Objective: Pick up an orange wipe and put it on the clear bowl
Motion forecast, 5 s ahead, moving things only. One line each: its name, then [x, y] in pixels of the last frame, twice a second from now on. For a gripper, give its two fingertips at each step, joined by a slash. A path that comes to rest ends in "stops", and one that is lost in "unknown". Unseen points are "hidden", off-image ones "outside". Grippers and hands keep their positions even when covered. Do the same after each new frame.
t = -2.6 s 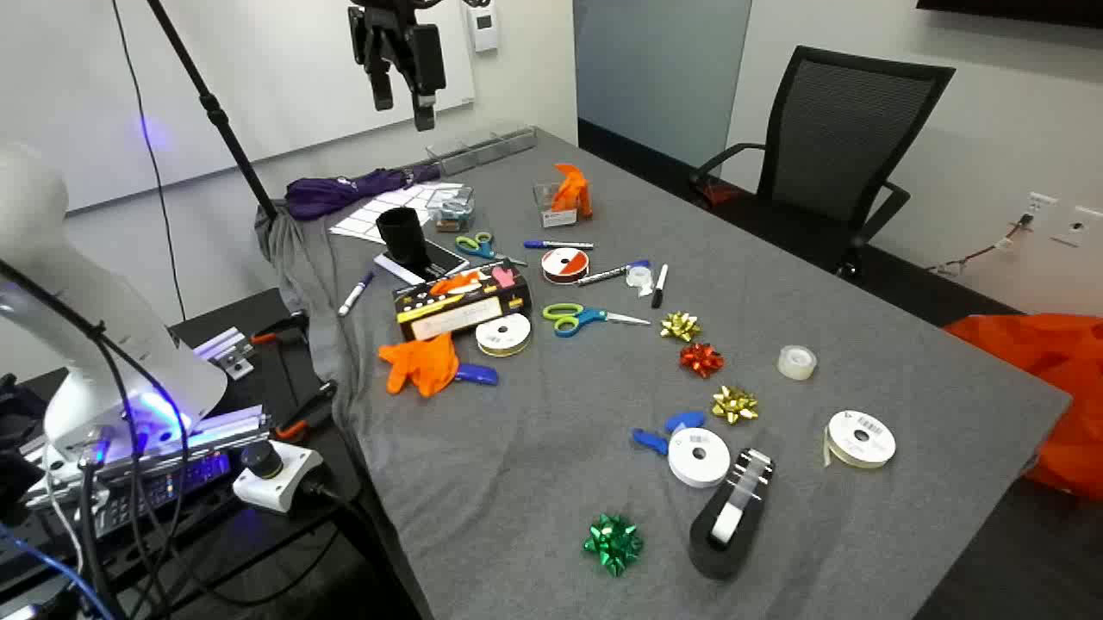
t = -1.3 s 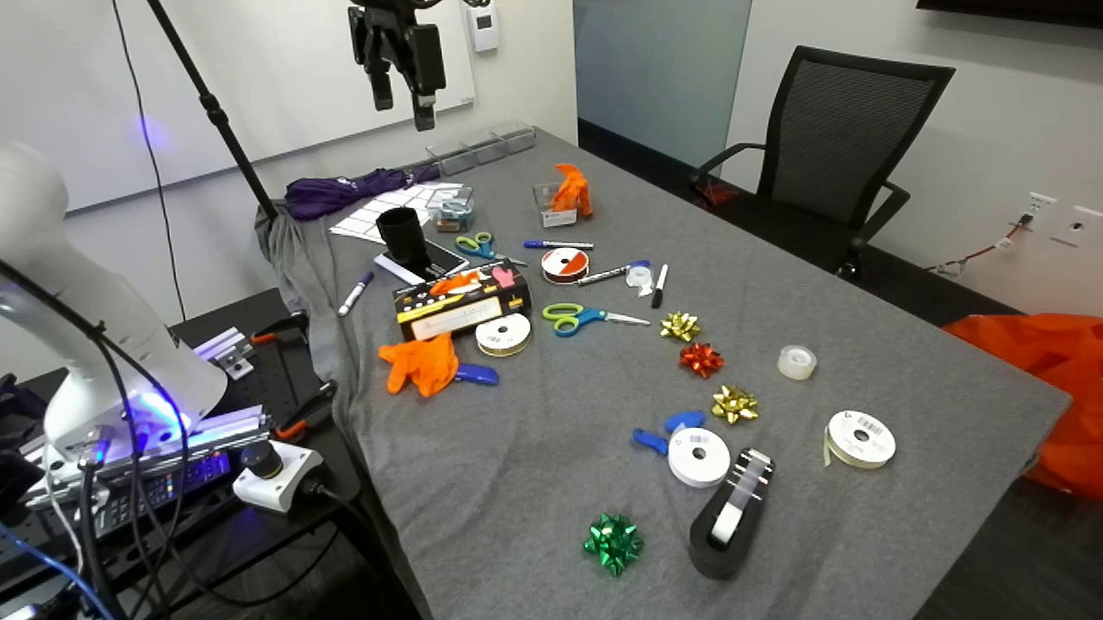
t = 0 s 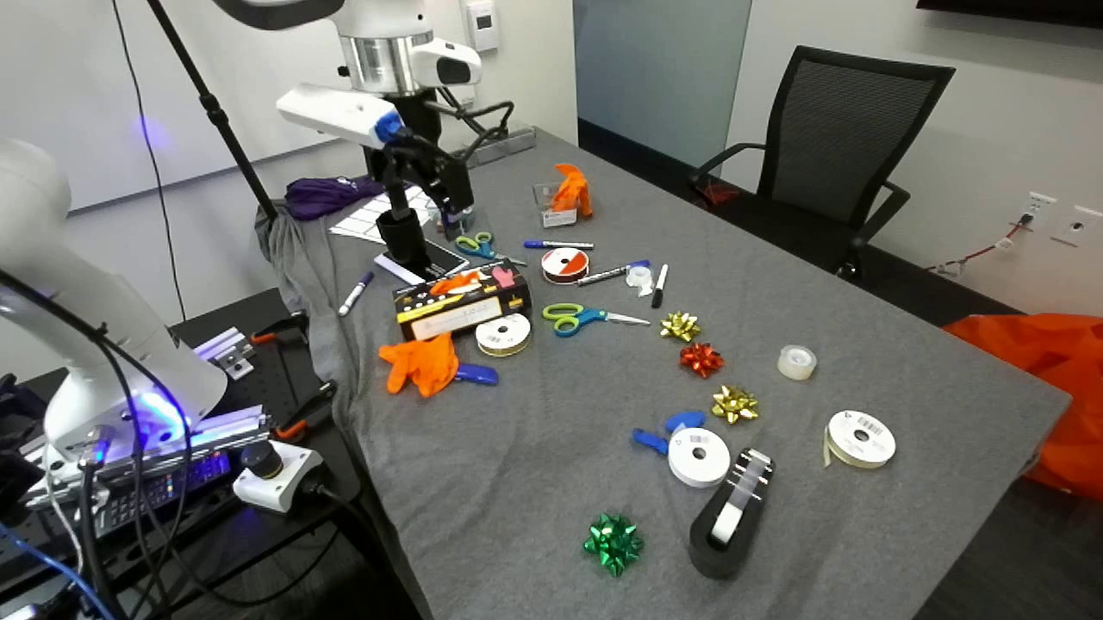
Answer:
orange wipe: [420, 363] [420, 363] [420, 363] [420, 363] [420, 363] [420, 363] [419, 364] [418, 365] [416, 367] [363, 300] [407, 229]
gripper: [454, 235]/[406, 218] [446, 242]/[397, 221] [441, 267]/[388, 246] [431, 323]/[376, 302] [432, 351]/[380, 331] [436, 372]/[385, 357] [440, 370]/[406, 362] [429, 370]/[423, 368] [404, 365]/[403, 365] [364, 290]/[362, 289] [404, 212]/[403, 212]

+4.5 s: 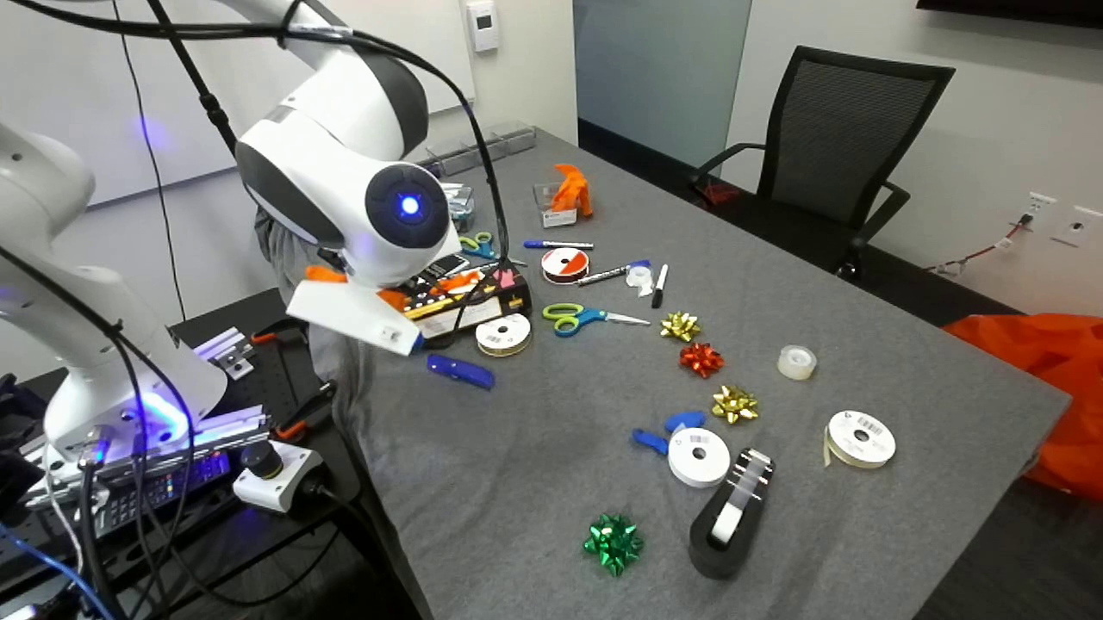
orange wipe: [358, 294] [409, 227] [450, 193] [457, 177] [491, 143] [551, 147] [555, 172] [555, 176] [551, 189] [547, 206] [547, 209]
gripper: [364, 284]/[363, 284] [409, 207]/[408, 206] [442, 169]/[442, 168] [451, 158]/[450, 158] [485, 109]/[485, 108] [539, 116]/[539, 115] [546, 140]/[546, 140] [540, 146]/[540, 145] [551, 156]/[551, 155] [557, 196]/[557, 196] [554, 208]/[553, 208]

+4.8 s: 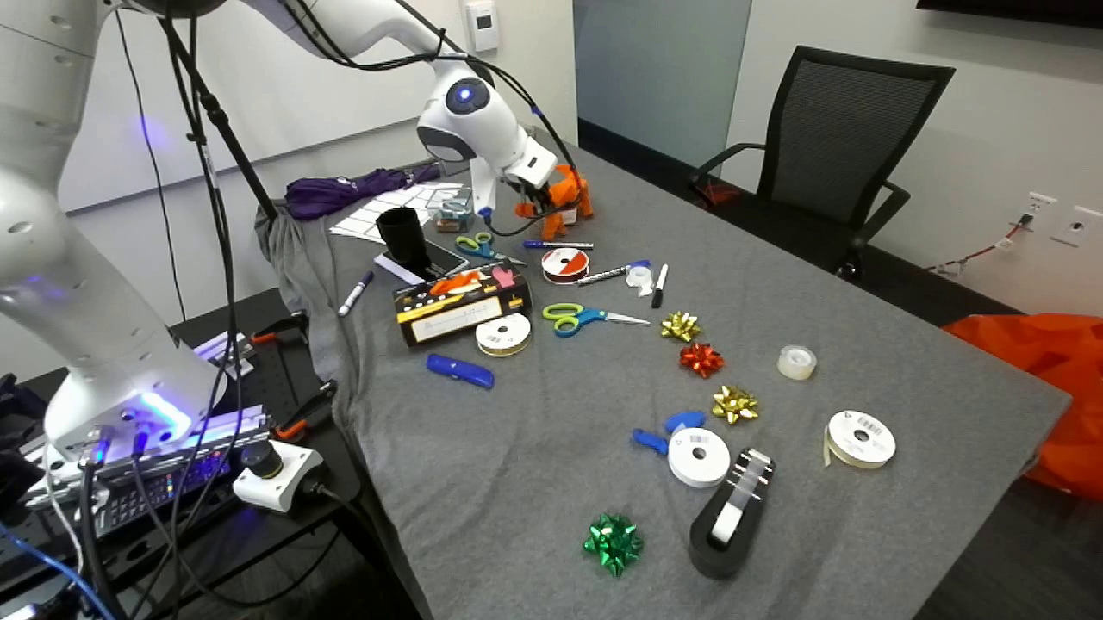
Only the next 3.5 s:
orange wipe: [545, 217] [551, 198] [555, 187] [558, 204] [560, 217] stops
gripper: [554, 212]/[554, 212] [556, 180]/[556, 179] [560, 164]/[560, 163] [561, 174]/[562, 159] [559, 181]/[560, 147] [562, 179]/[559, 144] [570, 201]/[559, 172] [565, 190]/[541, 171]

